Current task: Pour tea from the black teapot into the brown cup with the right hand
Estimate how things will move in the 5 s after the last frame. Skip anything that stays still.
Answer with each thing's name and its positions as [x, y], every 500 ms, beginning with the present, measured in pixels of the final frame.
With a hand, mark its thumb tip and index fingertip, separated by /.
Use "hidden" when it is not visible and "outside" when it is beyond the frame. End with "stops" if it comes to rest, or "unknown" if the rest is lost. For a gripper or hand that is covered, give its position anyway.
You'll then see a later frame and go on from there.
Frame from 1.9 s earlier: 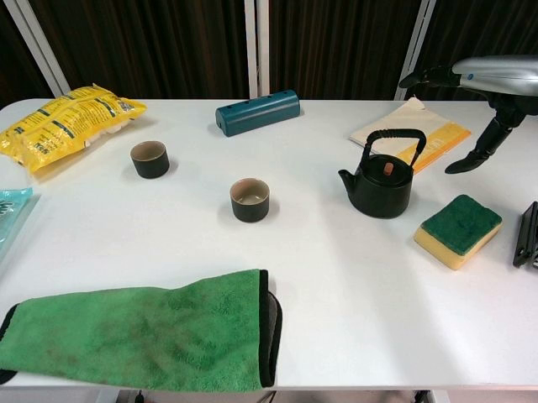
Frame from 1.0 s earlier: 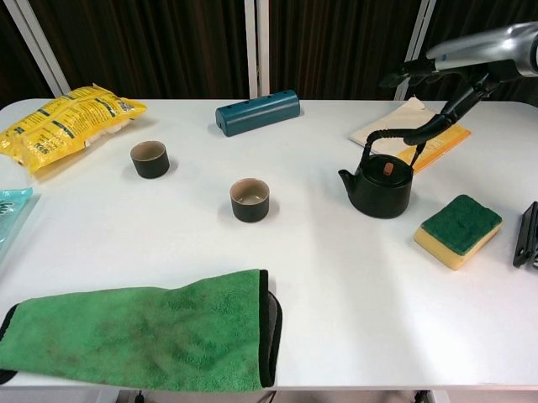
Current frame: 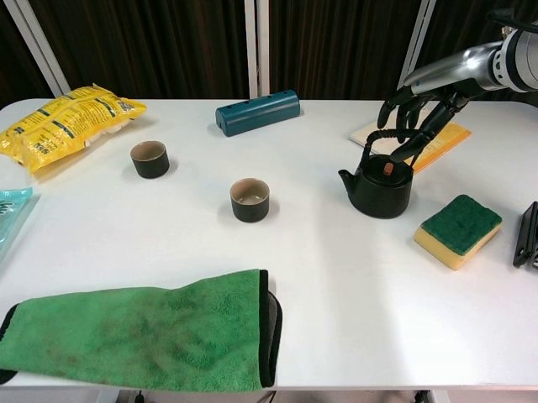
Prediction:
right robot hand: [392, 158]/[380, 127] [378, 160]/[377, 141] [368, 162]/[370, 150] [364, 163]/[369, 152] [363, 166]/[371, 154] [361, 169]/[371, 155] [362, 173]/[372, 157] [361, 171]/[373, 156] [359, 168]/[375, 155] stops

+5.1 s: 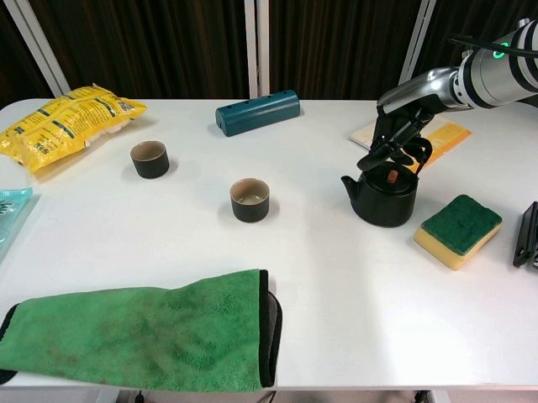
black teapot: [386, 185] [382, 184] [384, 176] [391, 164] [397, 151] [403, 139] [404, 138] [405, 136] [408, 133] [408, 133] [403, 127]
right robot hand: [358, 165]/[379, 153] [357, 159]/[379, 148] [358, 147]/[381, 137] [360, 133]/[384, 122] [364, 119]/[388, 107] [382, 119]/[395, 93] [381, 122]/[397, 91] [373, 116]/[396, 89] [372, 111]/[397, 87] [372, 104]/[396, 86] [368, 93]/[392, 80]

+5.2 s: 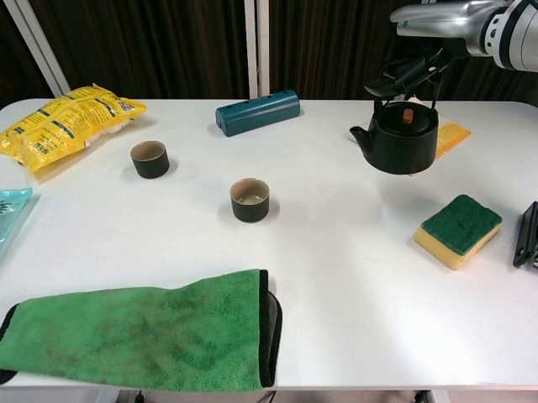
black teapot: [400, 123] [373, 112] [339, 113] [296, 131] [291, 136] [294, 149] [290, 155] [287, 154] stops
right robot hand: [366, 87]/[390, 76] [341, 79]/[366, 67] [306, 86]/[327, 74] [260, 107]/[277, 88] [252, 118]/[269, 95] [254, 134]/[269, 112] [250, 146]/[264, 123] [245, 147]/[259, 124] stops

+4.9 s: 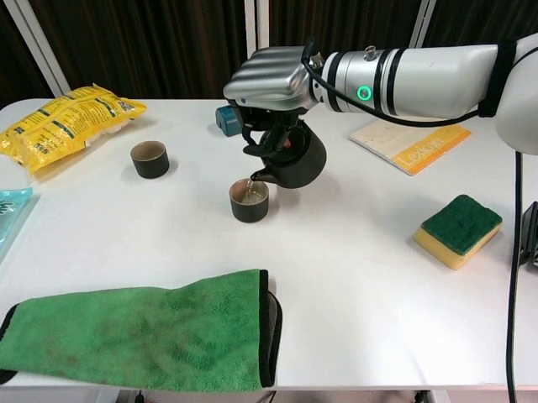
black teapot: [286, 151] [287, 153] [289, 154] [290, 151] [290, 151] [288, 152] [285, 149] [290, 127] [325, 111] [372, 134] [377, 161]
right robot hand: [243, 149]/[256, 126] [244, 152]/[256, 128] [246, 154]/[258, 130] [246, 152]/[258, 128] [246, 152]/[257, 128] [245, 154]/[256, 129] [241, 144]/[255, 120] [250, 105]/[268, 83] [298, 71]/[325, 58] [348, 99]/[374, 87] [351, 133]/[372, 120]

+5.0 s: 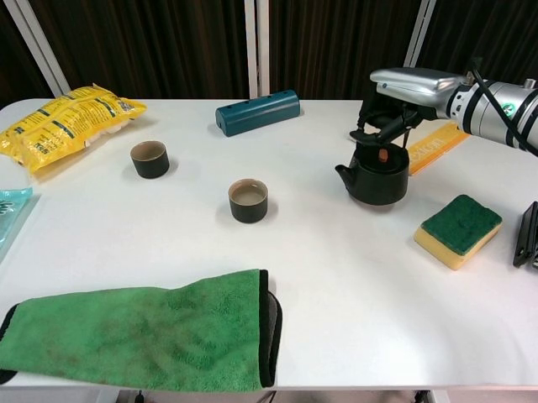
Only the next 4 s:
right robot hand: [351, 133]/[372, 120] [352, 142]/[373, 128] [352, 145]/[373, 128] [354, 151]/[374, 130] [350, 164]/[374, 130] [350, 163]/[372, 132] [352, 165]/[363, 129] [354, 165]/[341, 114] outside

